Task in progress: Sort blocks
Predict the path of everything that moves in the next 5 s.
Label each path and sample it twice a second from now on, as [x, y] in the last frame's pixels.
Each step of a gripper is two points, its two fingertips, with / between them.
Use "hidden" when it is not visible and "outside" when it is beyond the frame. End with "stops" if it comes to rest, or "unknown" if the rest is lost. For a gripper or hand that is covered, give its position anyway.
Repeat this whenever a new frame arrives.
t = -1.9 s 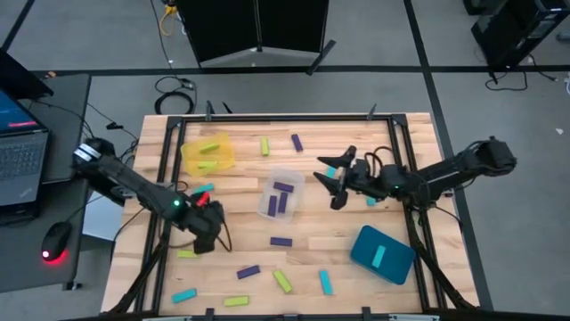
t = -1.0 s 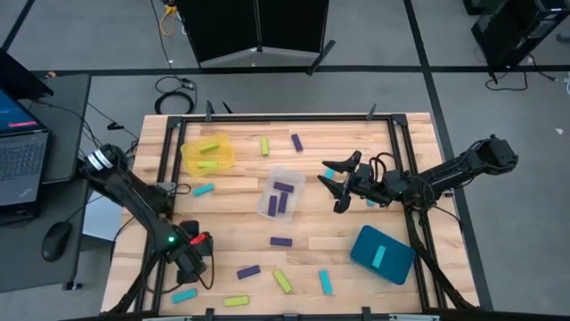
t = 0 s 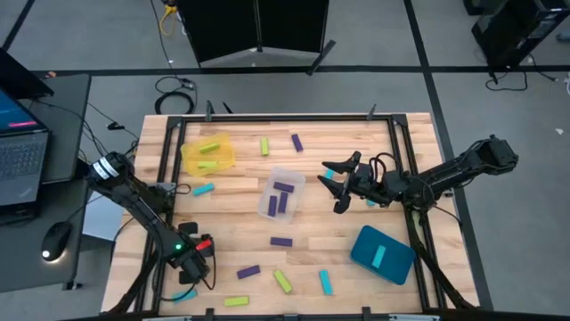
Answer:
lime green block: hidden hidden hidden hidden [224, 140] [227, 144] [228, 150] stops
robot's left gripper: [196, 250]/[196, 256] [216, 193]/[219, 199] [214, 141]/[219, 145] [215, 130]/[220, 133] [214, 133]/[226, 140] [227, 133]/[238, 142] [234, 141]/[244, 151] stops
robot's right gripper: [318, 176]/[322, 163] [318, 175]/[322, 163] [318, 178]/[322, 165] [318, 181]/[322, 169] [321, 166]/[329, 159] [325, 167]/[334, 162] [336, 167]/[346, 164] [355, 173]/[366, 169] [359, 188]/[371, 182] [360, 194]/[373, 189] [361, 196]/[371, 193]

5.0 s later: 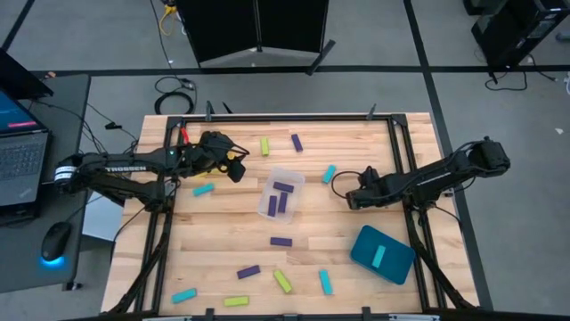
purple block: [248, 272] [248, 272] [248, 272] [248, 272] [248, 272] [248, 272] [248, 272] [248, 272] [248, 272] [251, 262] [260, 240]
teal block: [379, 257] [379, 257] [379, 257] [379, 257] [390, 261] stops
robot's left gripper: [236, 145]/[246, 155] [235, 145]/[246, 155] [238, 151]/[247, 162] [241, 162]/[249, 175] [259, 182]/[262, 199] [255, 226]/[250, 245] [252, 252]/[248, 269] [250, 269]/[248, 286] [249, 267]/[250, 284] [248, 267]/[248, 273] [270, 229]/[271, 235]
robot's right gripper: [361, 196]/[371, 193] [363, 196]/[368, 194] [347, 206]/[350, 202] [365, 249]/[367, 243] [364, 247]/[368, 236] [344, 237]/[346, 224] [326, 208]/[329, 191] [319, 196]/[321, 180] stops

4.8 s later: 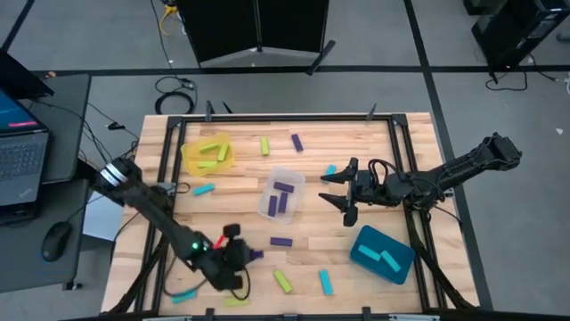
purple block: [253, 256] [270, 217] [280, 192] stops
robot's left gripper: [254, 250]/[255, 257] [281, 196]/[284, 202] [277, 183]/[285, 200] [262, 164]/[271, 179] [242, 161]/[250, 175] [236, 166]/[243, 181] [235, 166]/[242, 182] [233, 167]/[240, 182] [227, 172]/[235, 186] [224, 192]/[228, 206] [235, 229]/[234, 245]
robot's right gripper: [318, 194]/[320, 178] [320, 200]/[321, 184] [313, 219]/[315, 204] [309, 253]/[314, 237] [311, 275]/[322, 261] [319, 283]/[333, 272] [320, 285]/[332, 276] [323, 282]/[328, 278] [320, 258]/[324, 252] [369, 254]/[374, 248] [381, 249]/[391, 237]

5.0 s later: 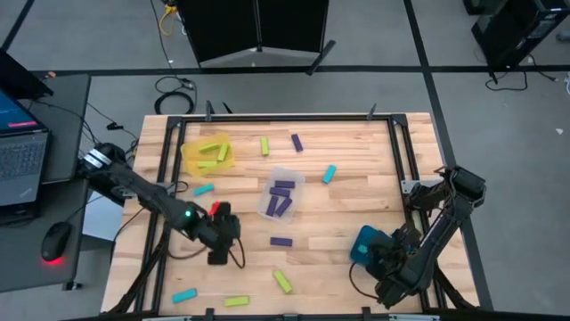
lime green block: [236, 301] hidden hidden hidden hidden hidden [248, 211] hidden hidden [213, 153] [212, 152]
robot's left gripper: [235, 229]/[234, 245] [238, 274]/[232, 294] [237, 289]/[233, 314] [235, 286]/[234, 309] [236, 286]/[236, 293] [247, 265]/[247, 272] [242, 188]/[246, 194] [227, 150]/[232, 154] [214, 143]/[220, 147] [219, 137]/[230, 144] [226, 146]/[234, 155]
robot's right gripper: [381, 249]/[391, 237] [365, 245]/[380, 227] [360, 246]/[372, 231] [358, 246]/[369, 231] [357, 244]/[367, 230] [351, 241]/[362, 228] [320, 238]/[328, 223] [288, 235]/[290, 218] [283, 231]/[286, 215] [279, 242]/[282, 224] [270, 257]/[273, 238]

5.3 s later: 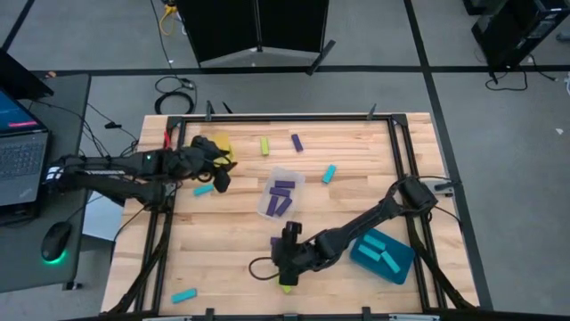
purple block: [281, 242] [281, 242] [281, 242] [280, 245] [270, 242] [274, 208] [284, 196] stops
robot's left gripper: [229, 152]/[237, 163] [230, 154]/[237, 165] [232, 158]/[238, 170] [227, 167]/[230, 182] [228, 179]/[230, 191] [239, 198]/[239, 211] [228, 223]/[228, 237] [203, 264]/[202, 279] [188, 287]/[190, 304] [185, 284]/[188, 303] [189, 285]/[190, 291]
robot's right gripper: [274, 261]/[277, 243] [279, 255]/[282, 239] [280, 253]/[284, 239] [281, 251]/[282, 244] [271, 246]/[272, 239] [285, 195]/[288, 188] [283, 194]/[289, 182] [280, 200]/[286, 183] [280, 203]/[286, 187] [280, 208]/[286, 191] [278, 220]/[282, 203]

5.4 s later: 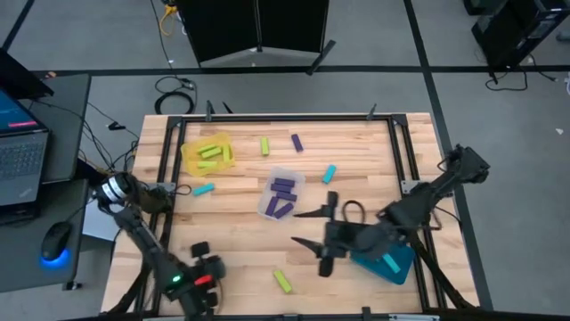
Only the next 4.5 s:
teal block: hidden hidden [354, 239] [363, 245] [361, 250] stops
robot's left gripper: [221, 267]/[222, 273] [304, 237]/[304, 245] [356, 236]/[356, 243] [377, 240]/[376, 246] [374, 232]/[373, 249] [323, 235]/[322, 243] [266, 227]/[267, 235] [263, 259]/[258, 275] [266, 272]/[259, 287] [271, 271]/[263, 285]
robot's right gripper: [291, 237]/[294, 216] [340, 234]/[344, 210] [351, 234]/[356, 210] [352, 234]/[357, 210] [352, 232]/[358, 208] [337, 217]/[344, 196] [320, 163]/[333, 154] [327, 154]/[342, 151] [320, 168]/[337, 167] [324, 176]/[338, 176]

